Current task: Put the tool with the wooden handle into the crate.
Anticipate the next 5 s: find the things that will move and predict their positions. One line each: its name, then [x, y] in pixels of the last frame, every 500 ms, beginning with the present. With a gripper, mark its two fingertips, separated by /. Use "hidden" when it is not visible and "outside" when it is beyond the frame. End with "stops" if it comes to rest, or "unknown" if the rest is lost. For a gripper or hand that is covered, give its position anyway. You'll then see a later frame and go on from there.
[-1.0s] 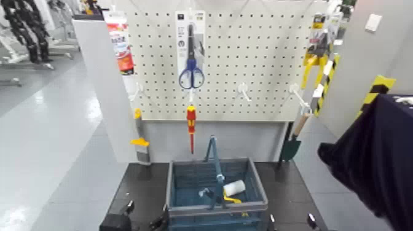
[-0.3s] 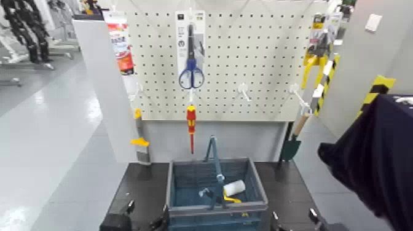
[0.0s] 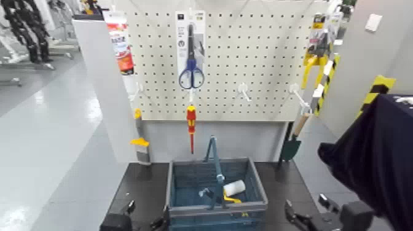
robot's left gripper: [135, 205]/[167, 208] [135, 205]/[168, 208] [136, 204]/[169, 207] [138, 203]/[170, 207] [140, 202]/[171, 206] stops
robot's right gripper: [286, 206]/[320, 199] [302, 188]/[333, 179] [309, 171]/[339, 160] [311, 160]/[340, 148] [304, 151]/[330, 139] [296, 143]/[319, 131] [292, 139]/[313, 127] [290, 132]/[302, 126] [293, 129]/[296, 127] stops

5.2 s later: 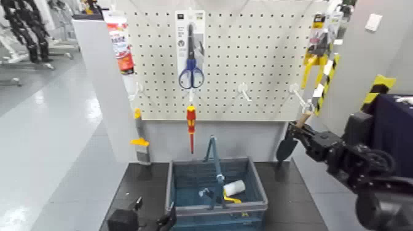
green trowel with wooden handle: [292, 138] [279, 143] [267, 147] [250, 160] [238, 170] [235, 187] [235, 201] stops
robot's right gripper: [290, 127]/[294, 126] [281, 124]/[285, 123] [268, 131]/[271, 130] [250, 147]/[253, 146] [236, 161]/[238, 160] [232, 165]/[241, 162] [235, 165]/[256, 157] [247, 160]/[275, 151] [260, 171]/[294, 165] [263, 187]/[299, 182] [270, 206]/[309, 201]

